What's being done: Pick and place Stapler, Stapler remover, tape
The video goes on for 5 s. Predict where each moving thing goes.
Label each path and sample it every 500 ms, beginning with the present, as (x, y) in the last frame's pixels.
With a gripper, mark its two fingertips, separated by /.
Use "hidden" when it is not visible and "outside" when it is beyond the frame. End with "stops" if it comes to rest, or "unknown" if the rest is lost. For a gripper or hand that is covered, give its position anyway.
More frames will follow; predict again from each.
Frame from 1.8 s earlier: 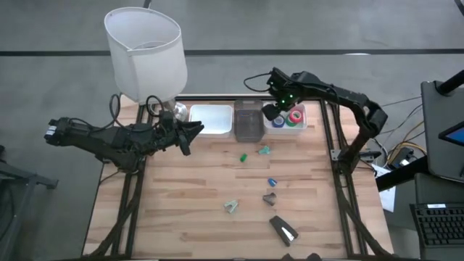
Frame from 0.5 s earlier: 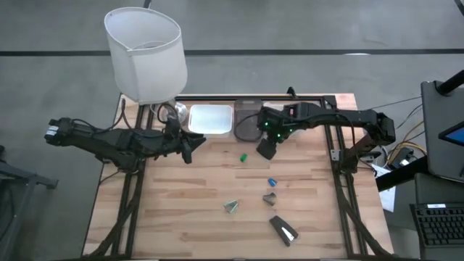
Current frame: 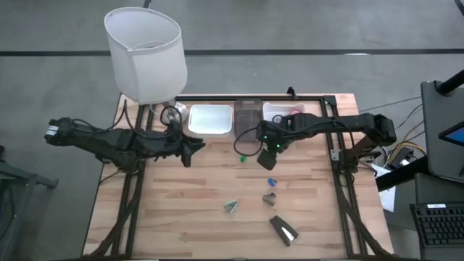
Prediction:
robot's left gripper: (203, 140)/(205, 143) (207, 149)/(209, 152) (210, 154)/(213, 157) (214, 153)/(217, 156) (220, 148)/(222, 150) stops
robot's right gripper: (263, 158)/(268, 150) (265, 164)/(269, 156) (270, 171)/(273, 163) (274, 176)/(277, 169) (275, 179)/(280, 173) (270, 182)/(275, 176) (272, 187)/(277, 181) (273, 185)/(276, 180) (266, 181)/(268, 179) (246, 149)/(248, 147) (249, 124)/(251, 123)

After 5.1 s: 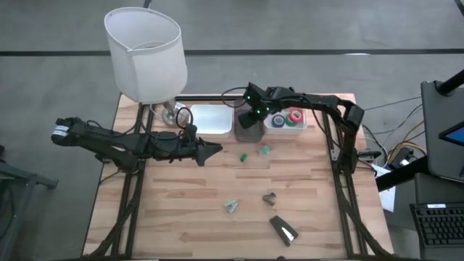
robot's left gripper: (220, 145)/(222, 147) (220, 145)/(222, 147) (220, 146)/(221, 147) (220, 146)/(221, 148) (220, 146)/(221, 148) (216, 142)/(217, 144) (213, 139)/(213, 142) (213, 140)/(214, 142) (213, 139)/(214, 142) (209, 136)/(209, 139) (209, 135)/(209, 138)
robot's right gripper: (249, 122)/(251, 121) (246, 122)/(248, 121) (247, 122)/(251, 119) (246, 121)/(251, 118) (239, 134)/(241, 128) (239, 156)/(238, 150) (243, 168)/(239, 162) (242, 164)/(239, 159) (245, 164)/(242, 159) stops

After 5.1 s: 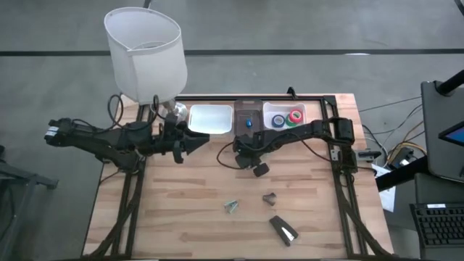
robot's left gripper: (209, 135)/(209, 138) (209, 135)/(209, 138) (209, 134)/(209, 137) (209, 134)/(209, 137) (209, 134)/(209, 137) (209, 134)/(209, 137) (209, 133)/(209, 136) (209, 132)/(209, 135) (207, 127)/(208, 129) (212, 125)/(213, 126) (223, 138)/(225, 138)
robot's right gripper: (247, 163)/(245, 159) (242, 159)/(241, 156) (232, 135)/(232, 132) (245, 114)/(247, 111) (249, 116)/(251, 113) (250, 116)/(253, 113) (249, 114)/(253, 109) (254, 134)/(255, 128) (267, 167)/(269, 161) (266, 188)/(267, 183) (279, 212)/(280, 208)

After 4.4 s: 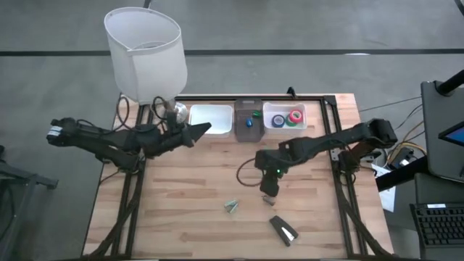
large black stapler: (283, 231) (283, 231) (283, 231) (283, 231) (283, 231) (285, 229) (272, 216) (250, 169) (249, 118) (249, 122) (247, 124)
robot's left gripper: (209, 124)/(210, 124) (221, 135)/(223, 134) (230, 148)/(232, 148) (232, 160)/(233, 161) (224, 156)/(224, 157) (222, 158)/(221, 159) (219, 155)/(218, 156) (207, 149)/(204, 151) (209, 151)/(207, 153) stops
robot's right gripper: (264, 185)/(266, 180) (277, 207)/(278, 203) (281, 224)/(283, 219) (273, 229)/(282, 220) (276, 231)/(285, 222) (279, 228)/(284, 222) (265, 219)/(270, 213) (242, 167)/(248, 163) (246, 110)/(253, 109) (245, 116)/(252, 114) (244, 122)/(251, 120)

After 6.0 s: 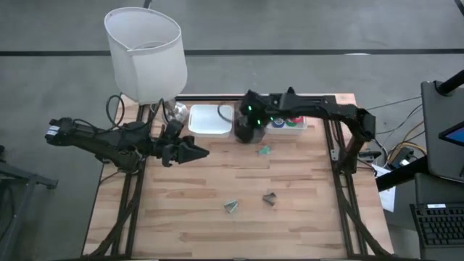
dark staple remover: (270, 199) (270, 199) hidden (270, 199) (270, 199) (267, 197) (260, 192) (231, 162) (221, 149) (217, 148) (214, 151)
robot's left gripper: (209, 152)/(207, 153) (209, 152)/(207, 153) (208, 152)/(206, 153) (209, 153)/(207, 154) (209, 154)/(207, 155) (210, 154)/(209, 155) (210, 158)/(208, 162) (208, 166)/(205, 171) (210, 164)/(208, 169) (217, 159)/(215, 164) (217, 157)/(215, 162)
robot's right gripper: (239, 132)/(246, 125) (257, 184)/(261, 174) (265, 197)/(268, 188) (271, 196)/(275, 188) (271, 196)/(274, 189) (272, 194)/(273, 191) (262, 190)/(262, 190) (234, 159)/(234, 159) (227, 143)/(227, 143) (223, 144)/(223, 144) (220, 148)/(220, 148)

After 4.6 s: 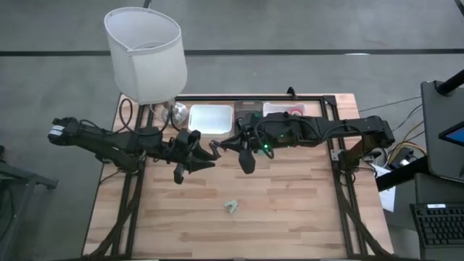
dark staple remover: (216, 149) (214, 152) (212, 153) (212, 150) (209, 137) (203, 122) hidden hidden hidden (215, 123) (215, 123)
robot's left gripper: (216, 159)/(215, 163) (217, 158)/(215, 162) (215, 162)/(215, 162) (216, 160)/(216, 160) (215, 144)/(215, 145) (207, 126)/(207, 126) (210, 124)/(210, 124) (209, 122)/(209, 122) (209, 124)/(212, 123) (220, 132)/(223, 133) (212, 140)/(213, 141)
robot's right gripper: (222, 144)/(222, 144) (220, 149)/(220, 149) (219, 149)/(219, 149) (218, 147)/(219, 145) (223, 139)/(226, 129) (229, 133)/(231, 122) (233, 137)/(235, 127) (237, 138)/(238, 130) (236, 138)/(237, 131) (241, 146)/(242, 140) (252, 159)/(254, 154)

